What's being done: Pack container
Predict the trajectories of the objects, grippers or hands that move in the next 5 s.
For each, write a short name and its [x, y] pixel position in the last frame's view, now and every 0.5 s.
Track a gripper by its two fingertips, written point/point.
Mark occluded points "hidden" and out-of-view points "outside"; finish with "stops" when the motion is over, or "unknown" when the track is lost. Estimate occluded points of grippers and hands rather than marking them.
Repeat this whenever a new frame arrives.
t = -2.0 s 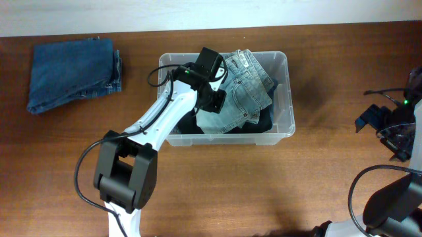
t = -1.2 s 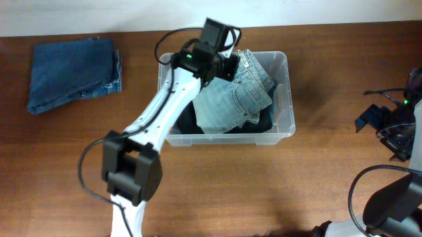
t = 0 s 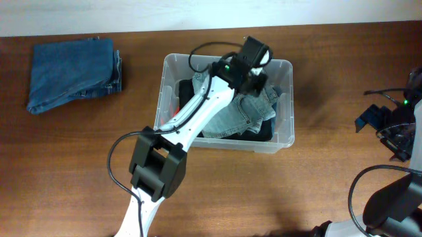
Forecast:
robot's left gripper: [254, 79]/[254, 79] [247, 68]/[247, 68] [246, 74]/[246, 74] [245, 76]/[245, 76] [248, 62]/[248, 62] [247, 61]/[247, 61] [247, 65]/[247, 65] [247, 70]/[247, 70] [239, 75]/[239, 75] [241, 114]/[241, 114] [243, 129]/[243, 129]

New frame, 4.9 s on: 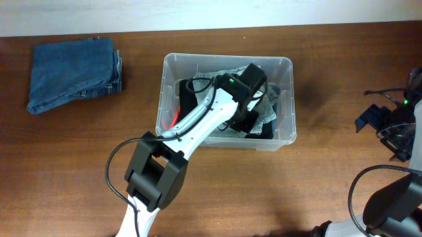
dark blue folded jeans: [74, 74] [74, 74] [74, 74] [74, 75] [75, 77] [76, 79] [84, 97] [88, 105] stops
robot's left gripper: [242, 128]/[242, 128] [240, 108]/[242, 109] [124, 64]/[152, 62] [58, 53]/[62, 50] [68, 67]/[68, 67] [77, 87]/[77, 87] [92, 114]/[92, 114] [90, 108]/[90, 108] [43, 118]/[43, 118] [26, 117]/[31, 113] [35, 129]/[52, 110]

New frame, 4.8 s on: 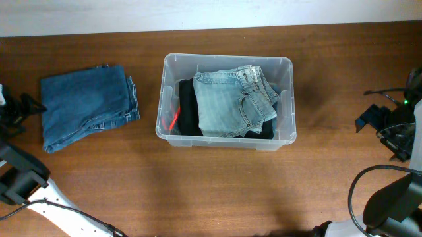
dark blue folded jeans: [88, 105] [88, 105] [88, 105] [88, 105] [88, 105] [94, 103] [100, 100] [83, 84] [30, 63] [146, 56] [237, 69]
robot's left gripper: [27, 127]/[47, 108] [43, 131]/[59, 112] [46, 126]/[60, 107] [51, 123]/[65, 105] [52, 123]/[68, 106] [57, 120]/[68, 107] [65, 113]/[65, 113] [43, 81]/[44, 81] [14, 27]/[15, 26] [153, 16]/[153, 16] [242, 50]/[243, 50]

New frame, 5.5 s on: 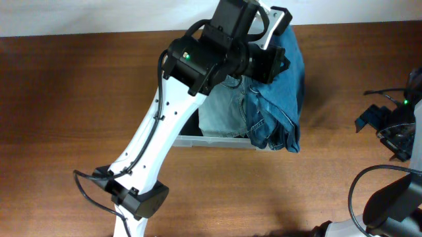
dark blue folded jeans: [275, 90] [262, 65] [271, 66] [263, 74] [240, 85] [229, 87] [227, 86] [225, 88] [216, 96] stops
robot's left gripper: [286, 68]/[287, 69] [271, 39]/[272, 39] [278, 44]/[279, 45] [279, 62]/[281, 63] [217, 72]/[220, 72] [163, 76]/[198, 74] [174, 50]/[182, 51] [206, 89]/[206, 89] [195, 103]/[195, 103] [238, 106]/[238, 106] [249, 120]/[249, 120]

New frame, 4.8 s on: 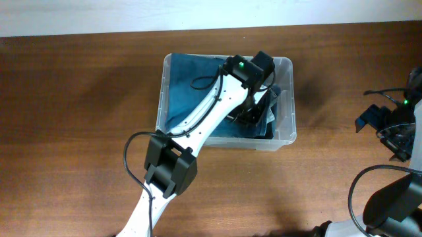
robot's left gripper: [247, 127]/[247, 127] [253, 76]/[253, 76] [248, 89]/[248, 89] [210, 68]/[210, 68] [171, 72]/[171, 72] [168, 52]/[168, 52] [194, 76]/[194, 76] [193, 83]/[193, 83] [182, 63]/[182, 63] [178, 64]/[178, 64] [178, 71]/[178, 71]

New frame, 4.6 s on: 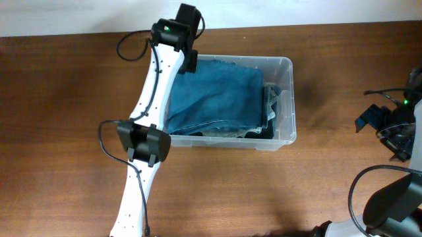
robot's left gripper: [178, 68]/[178, 68] [178, 71]/[178, 71] [179, 71]/[179, 71] [219, 68]/[219, 68] [218, 76]/[218, 76] [202, 81]/[202, 81] [235, 124]/[235, 124] [228, 99]/[230, 100] [153, 77]/[195, 86] [88, 173]/[136, 191] [105, 189]/[147, 199]

